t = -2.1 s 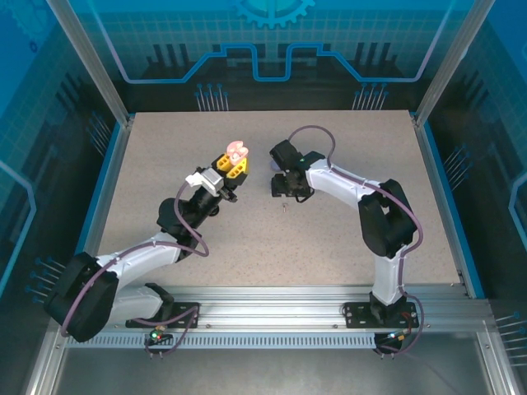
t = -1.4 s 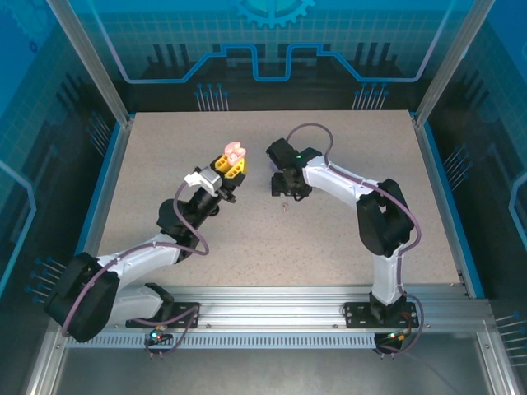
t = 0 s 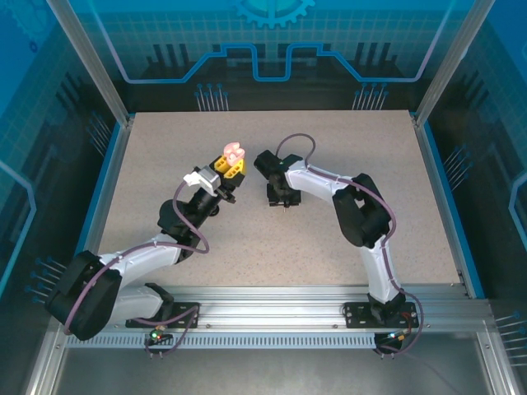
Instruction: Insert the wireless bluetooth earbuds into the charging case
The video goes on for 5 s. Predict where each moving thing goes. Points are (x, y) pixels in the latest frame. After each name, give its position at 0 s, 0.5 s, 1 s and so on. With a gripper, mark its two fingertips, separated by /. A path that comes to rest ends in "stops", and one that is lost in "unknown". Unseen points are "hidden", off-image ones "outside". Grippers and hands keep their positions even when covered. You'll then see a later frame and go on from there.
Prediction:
pink charging case: (234, 154) (234, 154) (234, 154) (234, 154) (234, 154) (238, 153) (243, 152) (247, 151) stops
robot's left gripper: (236, 155)/(242, 160) (236, 155)/(242, 160) (236, 155)/(242, 160) (236, 155)/(242, 160) (236, 155)/(242, 160) (240, 158)/(245, 162) (245, 154)/(250, 159) (250, 152)/(255, 157) stops
robot's right gripper: (278, 203)/(290, 203) (279, 205)/(289, 204) (279, 205)/(288, 204) (280, 205)/(285, 205) (288, 204)/(291, 204) (289, 166)/(293, 166) (283, 129)/(287, 130) (261, 131)/(265, 131) (255, 130)/(259, 130) (251, 137)/(254, 137) (253, 144)/(256, 144)

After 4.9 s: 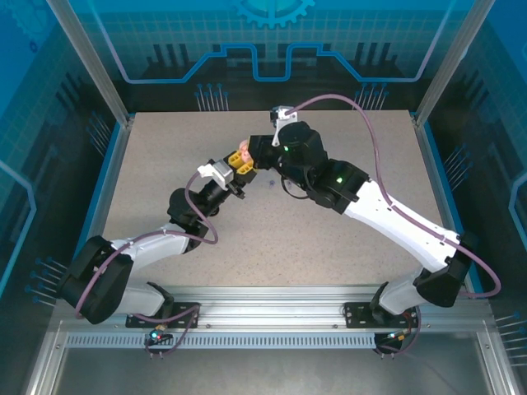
pink charging case: (249, 151) (249, 151) (251, 153) (254, 157) (255, 168) (255, 183) (254, 199) (255, 213) (262, 215) stops
robot's left gripper: (251, 152)/(256, 157) (253, 153)/(258, 158) (253, 153)/(258, 158) (257, 158)/(261, 164) (258, 160)/(262, 165) (257, 171)/(261, 174) (254, 201)/(258, 201) (255, 220)/(259, 220) (252, 219)/(260, 218) (245, 207)/(254, 207) (234, 177)/(249, 181)
robot's right gripper: (252, 140)/(255, 140) (251, 147)/(261, 146) (265, 109)/(279, 110) (251, 132)/(254, 132) (269, 150)/(275, 150) (288, 156)/(302, 158) (282, 175)/(297, 176) (282, 177)/(298, 179) (282, 176)/(300, 178) (281, 173)/(301, 175) (282, 156)/(302, 159)

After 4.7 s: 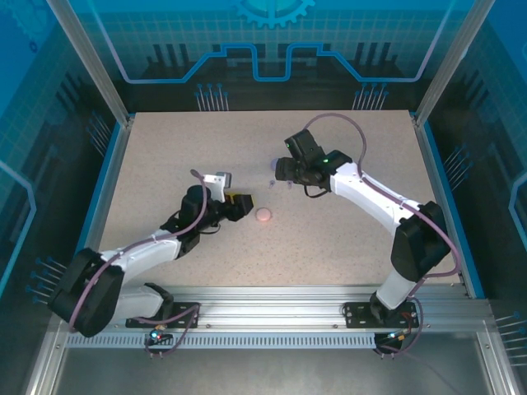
robot's left gripper: (241, 196)/(252, 197) (232, 162)/(249, 166) (216, 143)/(240, 145) (209, 130)/(234, 131) (207, 127)/(231, 126) (210, 127)/(233, 128) (211, 128)/(234, 129) (211, 128)/(235, 129) (213, 129)/(236, 131) (216, 132)/(238, 136) (221, 137)/(243, 142)
robot's right gripper: (283, 171)/(303, 174) (275, 152)/(296, 155) (264, 157)/(284, 158) (263, 161)/(282, 162) (262, 159)/(281, 160) (267, 163)/(285, 164) (268, 165)/(284, 166) (269, 165)/(281, 164) (273, 155)/(285, 154) (286, 194)/(298, 190) (291, 227)/(301, 220)

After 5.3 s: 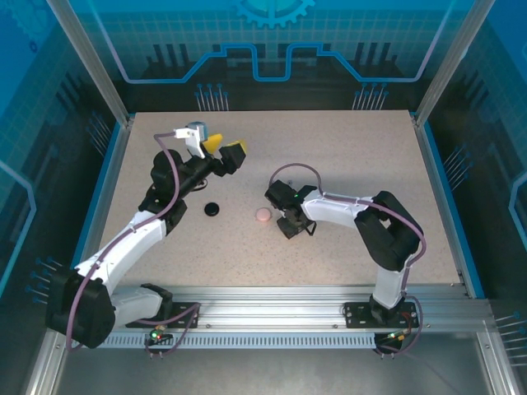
purple charging case: hidden (297, 226) (297, 226) (298, 226) (298, 226) (294, 216) (289, 202) (284, 185) (282, 169) (280, 168) (277, 167)
robot's left gripper: (221, 136)/(243, 142) (222, 138)/(244, 143) (222, 140)/(244, 145) (221, 140)/(244, 145) (222, 139)/(244, 145) (222, 139)/(244, 144) (224, 146)/(245, 151) (234, 159)/(251, 164) (246, 165)/(259, 171) (255, 171)/(269, 177) (260, 166)/(270, 171)
robot's right gripper: (290, 230)/(301, 222) (280, 217)/(299, 207) (283, 223)/(297, 208) (287, 235)/(297, 219) (291, 235)/(301, 220) (293, 232)/(300, 222) (288, 217)/(298, 210) (277, 179)/(288, 182) (282, 159)/(290, 168) (278, 159)/(284, 170) (276, 159)/(282, 169)

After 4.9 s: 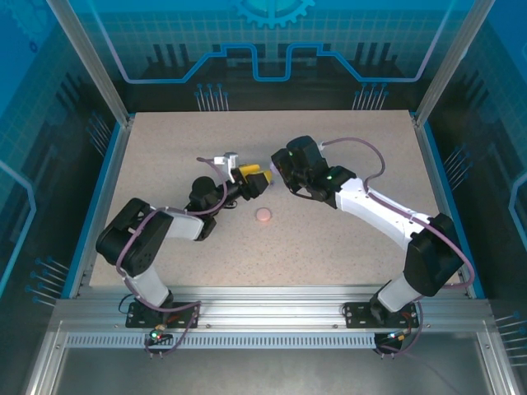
purple charging case: (278, 167) (274, 167) (273, 167) (272, 166) (271, 163) (270, 159) stops
robot's left gripper: (258, 167)/(270, 172) (263, 165)/(272, 169) (267, 164)/(272, 167) (269, 165)/(272, 166) (269, 164)/(272, 165) (266, 159)/(268, 161) (272, 159)/(273, 160) stops
robot's right gripper: (277, 159)/(283, 170) (273, 158)/(279, 169) (271, 159)/(277, 169) (270, 158)/(276, 169) (268, 148)/(279, 167) (303, 140)/(319, 146) (278, 163)/(292, 160) (279, 161)/(291, 158) (289, 157)/(301, 156) (283, 160)/(292, 158) (280, 156)/(286, 155)

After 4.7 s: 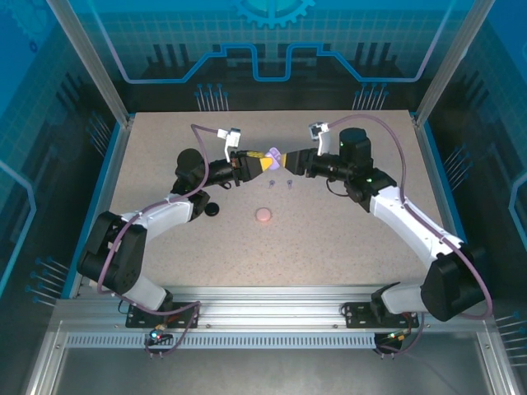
purple charging case: (273, 159) (273, 158) (273, 157) (275, 152) (282, 145) (279, 139) (276, 133) (272, 128) (268, 130) (268, 131) (251, 125)
robot's left gripper: (271, 159)/(271, 160) (271, 159)/(271, 160) (270, 158)/(271, 160) (271, 156)/(272, 160) (265, 136)/(267, 143) (269, 132)/(273, 140) (269, 134)/(272, 140) (270, 137)/(272, 142) (269, 136)/(270, 140) stops
robot's right gripper: (282, 158)/(290, 156) (278, 157)/(284, 156) (280, 156)/(280, 156) (283, 153)/(283, 153) (294, 142)/(294, 142) (295, 132)/(295, 132) (285, 130)/(285, 130) (279, 126)/(279, 126) (276, 130)/(276, 130) (275, 130)/(275, 130) (272, 130)/(282, 122)

